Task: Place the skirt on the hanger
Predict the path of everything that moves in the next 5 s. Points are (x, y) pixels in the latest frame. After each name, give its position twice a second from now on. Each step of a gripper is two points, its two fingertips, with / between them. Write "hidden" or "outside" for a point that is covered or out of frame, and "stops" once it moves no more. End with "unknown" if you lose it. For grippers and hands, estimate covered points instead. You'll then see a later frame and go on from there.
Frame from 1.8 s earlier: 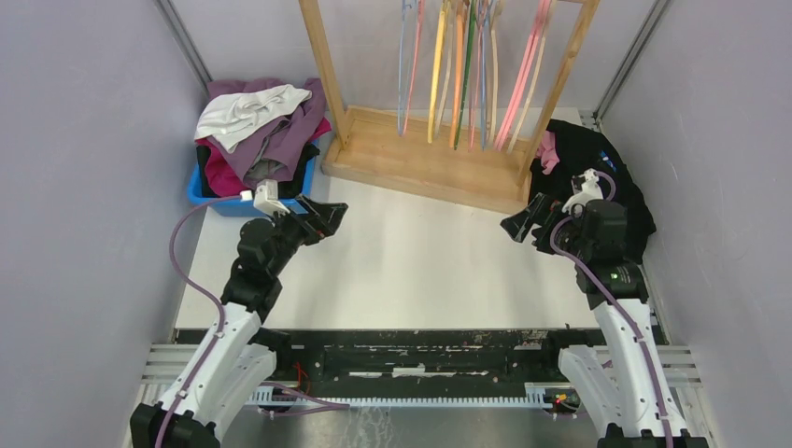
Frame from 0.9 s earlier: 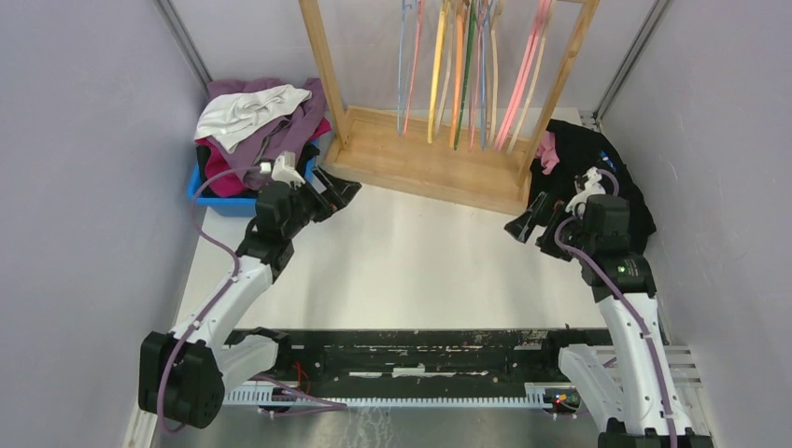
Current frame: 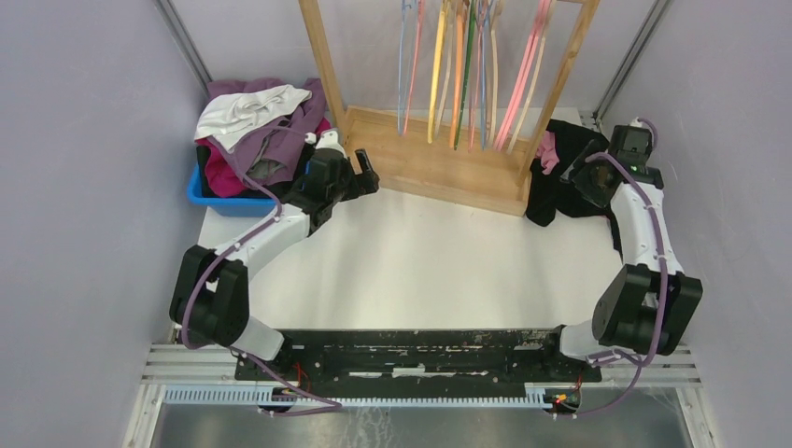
white skirt: (251, 114) (251, 114) (251, 114) (251, 114) (249, 117) (248, 124) (251, 135) (253, 142) (266, 146) (317, 182) (399, 270)
robot's left gripper: (346, 184)/(376, 177) (286, 155)/(316, 140) (253, 134)/(282, 116) (239, 104)/(266, 85) (249, 113)/(275, 96) (257, 124)/(265, 119) (273, 141)/(276, 139) (268, 157)/(288, 147) (279, 153)/(279, 153) (351, 183)/(352, 182) (408, 288)/(428, 296)
robot's right gripper: (564, 179)/(584, 194) (501, 206)/(522, 213) (489, 235)/(509, 240) (481, 242)/(499, 247) (475, 252)/(492, 256) (474, 260)/(490, 265) (473, 261)/(489, 265) (474, 266)/(490, 269) (476, 270)/(493, 273) (479, 263)/(496, 266) (483, 268)/(501, 271)

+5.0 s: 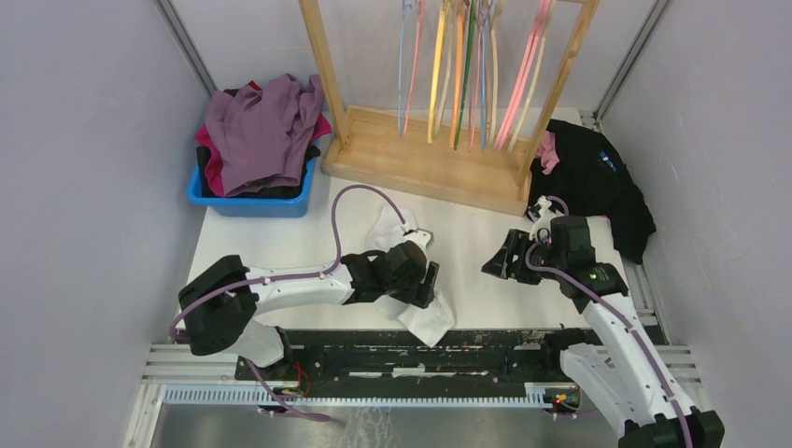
white skirt: (406, 277) (406, 277) (406, 277) (406, 277) (406, 277) (418, 273) (438, 266) (437, 266) (430, 267) (423, 267) (423, 267)
light blue wire hanger: (403, 62) (403, 62) (403, 62) (403, 62) (403, 62) (403, 62) (403, 62) (403, 62) (403, 55) (400, 44) (393, 43)
wooden rack with coloured hangers: (441, 101) (441, 101) (441, 101) (441, 101) (441, 101) (441, 101) (441, 101) (441, 101) (436, 95) (429, 85) (429, 85)
robot's left gripper: (408, 287)/(431, 296) (372, 259)/(404, 263) (332, 276)/(360, 270) (331, 281)/(357, 275) (335, 279)/(360, 273) (342, 275)/(368, 270) (358, 268)/(383, 264) (365, 266)/(372, 265) (347, 280)/(357, 278) (343, 283)/(355, 281) (339, 266)/(366, 262)
robot's right gripper: (483, 268)/(500, 272) (447, 268)/(460, 263) (394, 297)/(406, 286) (383, 299)/(396, 288) (395, 287)/(395, 287) (430, 230)/(430, 230) (510, 245)/(510, 245) (506, 230)/(526, 234) (504, 204)/(517, 208) (495, 169)/(511, 175) (482, 193)/(504, 197)

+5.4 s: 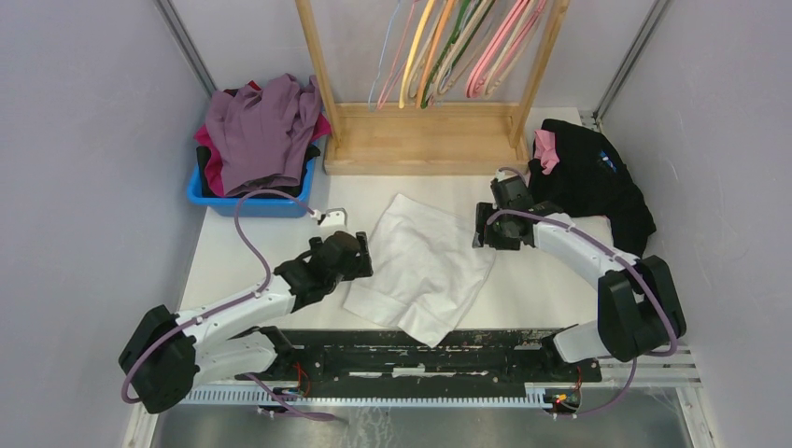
white skirt: (423, 267) (423, 267) (425, 255) (426, 252) (425, 246) (424, 239) stops
robot's left gripper: (339, 262)/(368, 259) (342, 262)/(371, 259) (342, 261)/(371, 258) (344, 260)/(373, 257) (347, 259)/(375, 256) (349, 260)/(377, 258) (356, 254)/(388, 253) (352, 213)/(386, 210) (331, 82)/(368, 73) (346, 68)/(381, 64) (339, 56)/(374, 54)
robot's right gripper: (476, 244)/(497, 246) (484, 240)/(495, 241) (478, 217)/(488, 217) (472, 201)/(493, 201) (445, 275)/(464, 271) (443, 254)/(463, 252) (466, 222)/(489, 219) (473, 184)/(496, 181) (478, 254)/(498, 253) (474, 261)/(493, 260) (471, 262)/(489, 261)

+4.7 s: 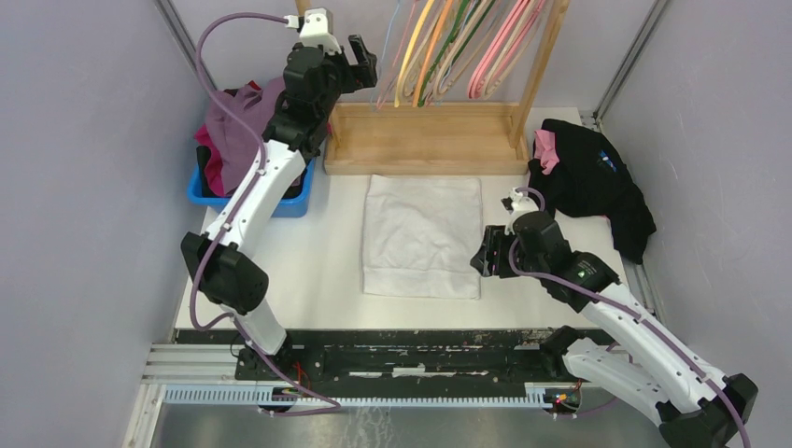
light blue wire hanger: (386, 42) (384, 40) (383, 38) (377, 33) (374, 33) (367, 44) (354, 68) (341, 98) (329, 128) (354, 205) (403, 259)
robot's left gripper: (339, 61)/(374, 57) (348, 51)/(382, 50) (364, 54)/(392, 55) (373, 43)/(383, 44) (377, 37)/(377, 37) (371, 39)/(371, 39) (349, 30)/(349, 30) (337, 50)/(337, 50) (312, 110)/(312, 110) (337, 200)/(337, 200) (374, 252)/(374, 252)

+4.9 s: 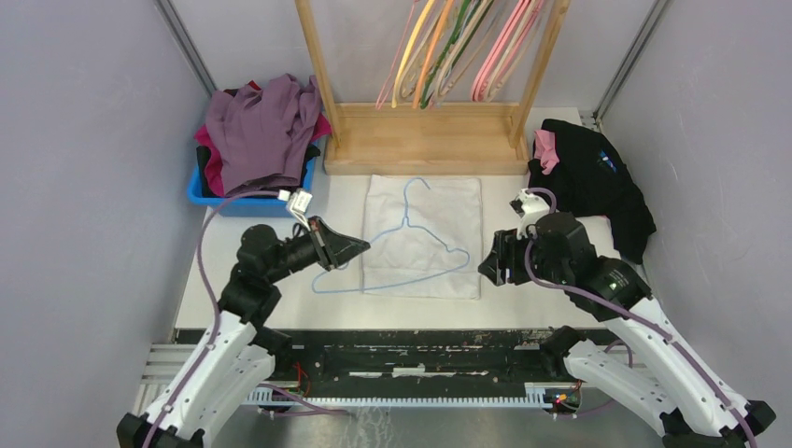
light blue wire hanger: (396, 254) (435, 282) (438, 287) (440, 292) (448, 301) (449, 296) (445, 287) (441, 278) (436, 276) stops
robot's left gripper: (369, 243)/(369, 243) (412, 279)/(412, 279) (409, 278)/(409, 278) (415, 291)/(415, 291) (420, 297)/(420, 297) (416, 290)/(416, 290) (415, 282)/(415, 282) (412, 266)/(412, 266) (408, 272)/(408, 272) stops
robot's right gripper: (480, 267)/(499, 262) (490, 269)/(510, 264) (491, 270)/(512, 265) (492, 270)/(512, 265) (495, 267)/(515, 262) (492, 266)/(513, 262) (491, 265)/(511, 260) (488, 266)/(509, 261) (473, 279)/(490, 275) (452, 289)/(467, 285) (448, 287)/(462, 285)

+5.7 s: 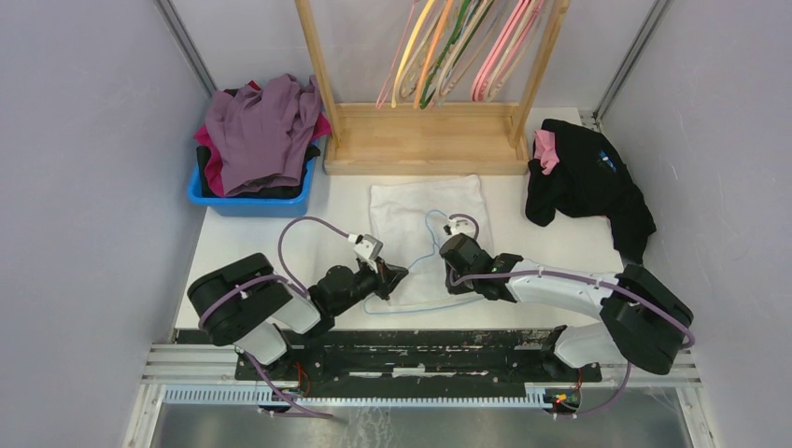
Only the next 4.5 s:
light blue wire hanger: (433, 276) (430, 276) (428, 274) (423, 258) (421, 253) (423, 252) (418, 251) (412, 249) (410, 248) (423, 248)
robot's left gripper: (407, 269)/(407, 269) (403, 270)/(403, 270) (399, 267)/(399, 267) (393, 257)/(393, 257) (391, 255)/(391, 255) (393, 254)/(393, 254) (393, 255)/(393, 255) (385, 254)/(385, 254) (384, 254)/(384, 254) (396, 247)/(396, 247)
robot's right gripper: (449, 282)/(450, 282) (451, 282)/(452, 281) (455, 278)/(456, 278) (463, 272)/(464, 272) (467, 279)/(478, 277) (436, 297)/(448, 290) (418, 296)/(431, 284) (418, 289)/(426, 282) (420, 286)/(420, 286) (420, 276)/(420, 276)

